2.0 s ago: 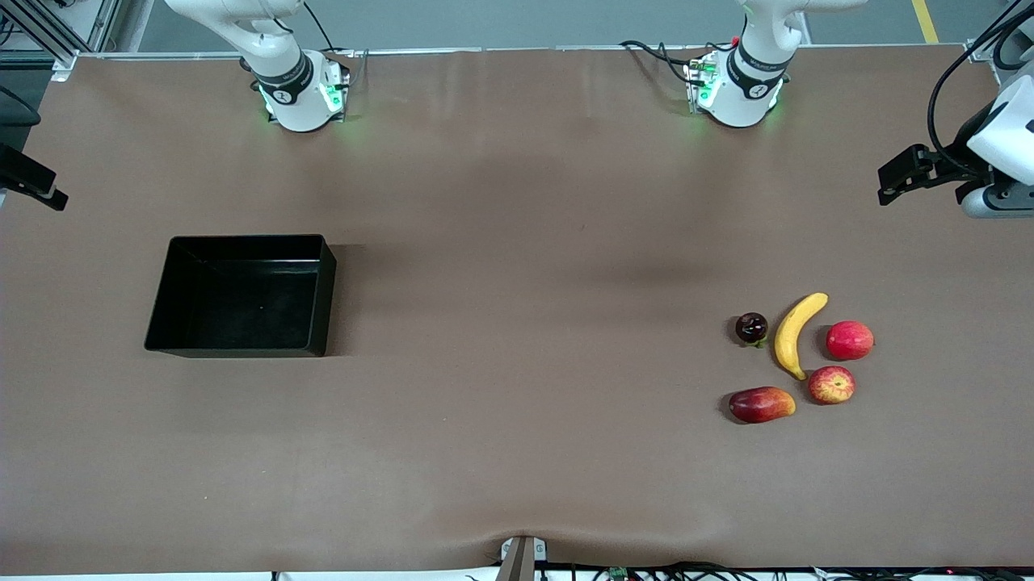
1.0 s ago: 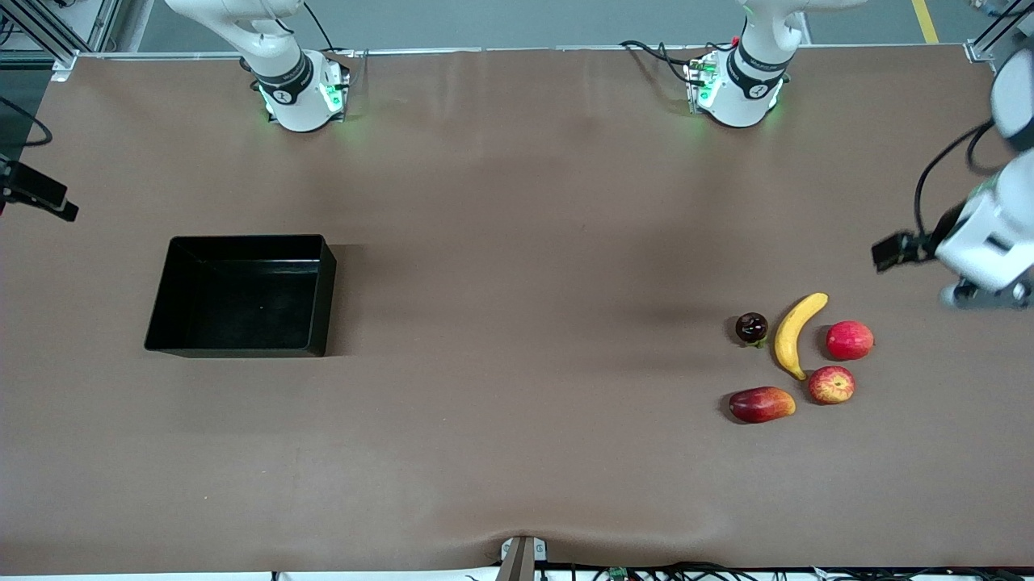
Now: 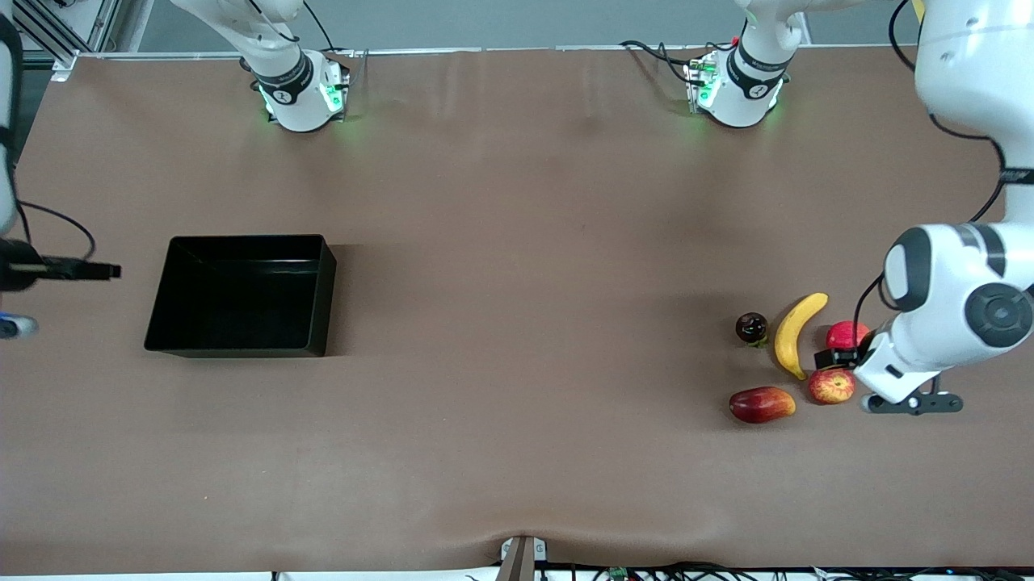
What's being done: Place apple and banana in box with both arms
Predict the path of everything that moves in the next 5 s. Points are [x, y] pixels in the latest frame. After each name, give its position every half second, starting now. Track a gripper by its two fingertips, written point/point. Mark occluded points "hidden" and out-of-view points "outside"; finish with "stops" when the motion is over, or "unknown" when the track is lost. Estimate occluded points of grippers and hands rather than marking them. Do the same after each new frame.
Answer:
black box: [242, 295] [242, 295] [241, 295] [247, 294] [291, 285] [391, 285] [487, 287] [538, 290] [548, 289] stops
red-yellow apple: [830, 384] [830, 384] [830, 384] [833, 384] [851, 382] [839, 359] [802, 343] [761, 331] [714, 323] [693, 318] [679, 317]
robot's left gripper: [826, 366]/[878, 364] [813, 378]/[861, 378] [811, 380]/[858, 382] [818, 382]/[857, 383] [834, 383]/[872, 384] [830, 350]/[871, 348] [785, 341]/[825, 335] [746, 329]/[784, 319] [689, 320]/[723, 308] [673, 317]/[706, 304] [660, 316]/[693, 302]
robot's right gripper: [63, 265]/[114, 270] [118, 301]/[162, 301] [148, 293]/[167, 292] [161, 292]/[164, 292] [194, 286]/[196, 286] [310, 280]/[312, 280] [412, 278]/[414, 278] [460, 276]/[463, 276] [463, 278]/[483, 279] [416, 310]/[459, 313] [272, 312]/[322, 320]

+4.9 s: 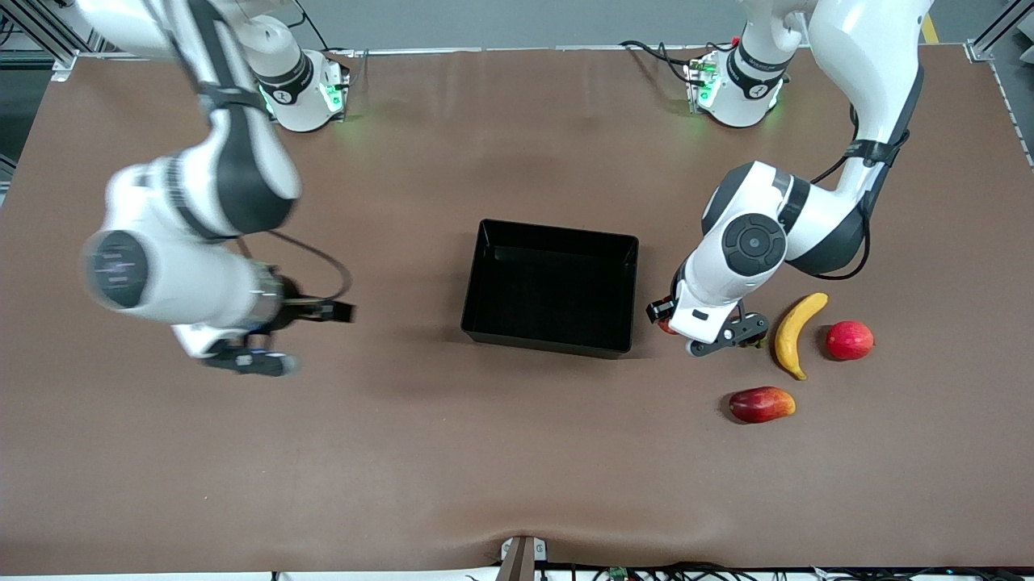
robot's left gripper: [661, 316]/[694, 302] [656, 319]/[688, 306] [648, 319]/[679, 306] [647, 317]/[678, 304] [647, 315]/[678, 302] [648, 316]/[679, 303] [648, 313]/[679, 300] [648, 312]/[678, 299] [651, 311]/[682, 298] [632, 293]/[664, 279] [593, 273]/[624, 258]
robot's right gripper: [295, 311]/[345, 317] [146, 310]/[196, 309] [2, 220]/[63, 217] [1, 170]/[64, 168] [13, 168]/[79, 163] [3, 170]/[75, 163] [1, 176]/[73, 169] stops

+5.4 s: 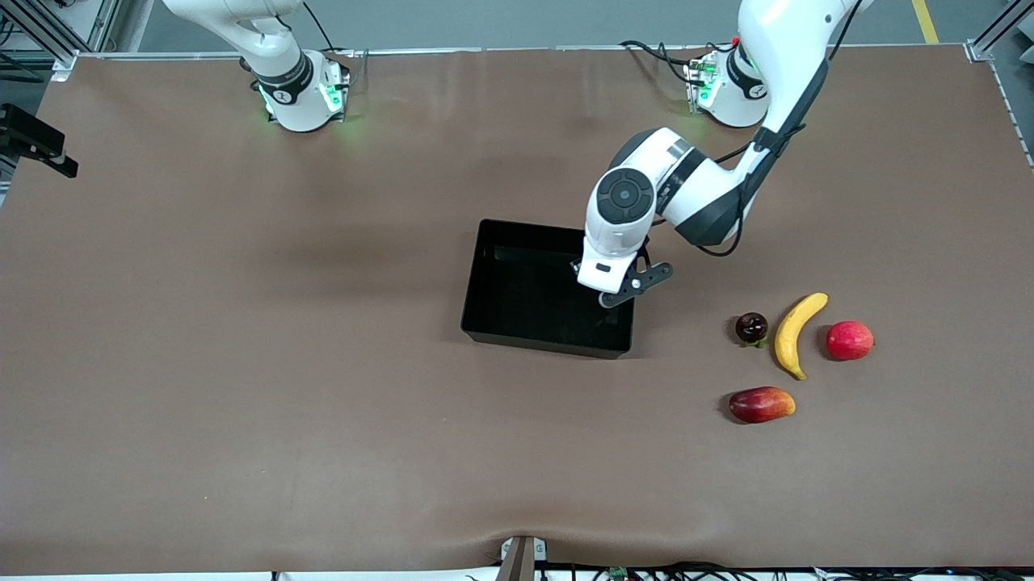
robot's left gripper: [590, 274]/[620, 258] [578, 276]/[607, 260] [573, 273]/[601, 257] [569, 270]/[597, 254] stops

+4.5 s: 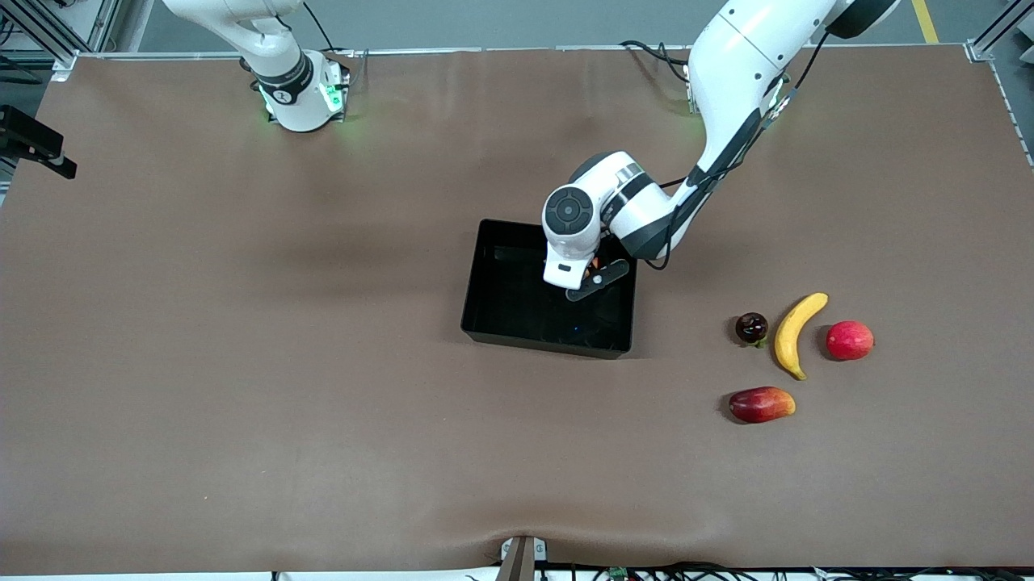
robot's left gripper: [567, 267]/[594, 252] [564, 274]/[599, 254] [577, 284]/[617, 259] [651, 300]/[698, 278] [694, 308]/[742, 288] [708, 307]/[755, 288] [705, 302]/[751, 285] [704, 299]/[750, 282] [703, 297]/[747, 280] [706, 296]/[750, 280] [750, 314]/[798, 307]

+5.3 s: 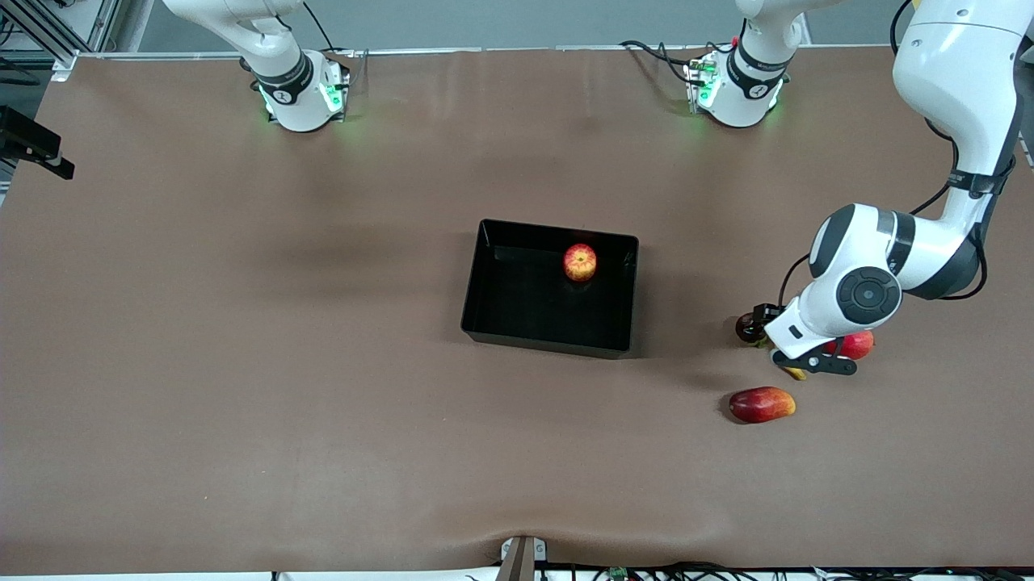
yellow banana: [795, 334] [795, 334] [795, 334] [794, 335] [803, 339] [805, 335] [751, 319] [695, 307] [635, 303] [576, 299] [541, 298]
robot's left gripper: [768, 319]/[816, 324] [772, 325]/[816, 345] [784, 322]/[825, 346] [781, 320]/[817, 343] [793, 331]/[808, 340] [800, 318]/[818, 326] [750, 303]/[771, 309] [653, 299]/[674, 301] [549, 282]/[568, 281] [521, 300]/[538, 298] [518, 302]/[535, 300]

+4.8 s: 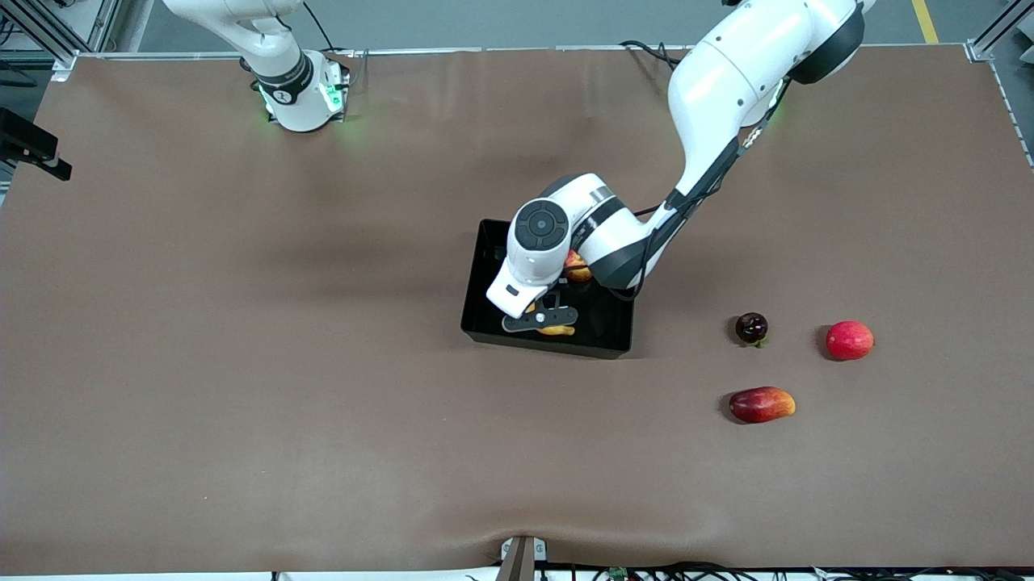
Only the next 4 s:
robot's left gripper: [520, 300]/[537, 298] [518, 303]/[534, 301] [514, 315]/[542, 312] [590, 327]/[642, 315] [745, 306]/[807, 286] [848, 261]/[920, 254] [877, 207]/[949, 203] [880, 198]/[953, 195] [880, 199]/[952, 196]

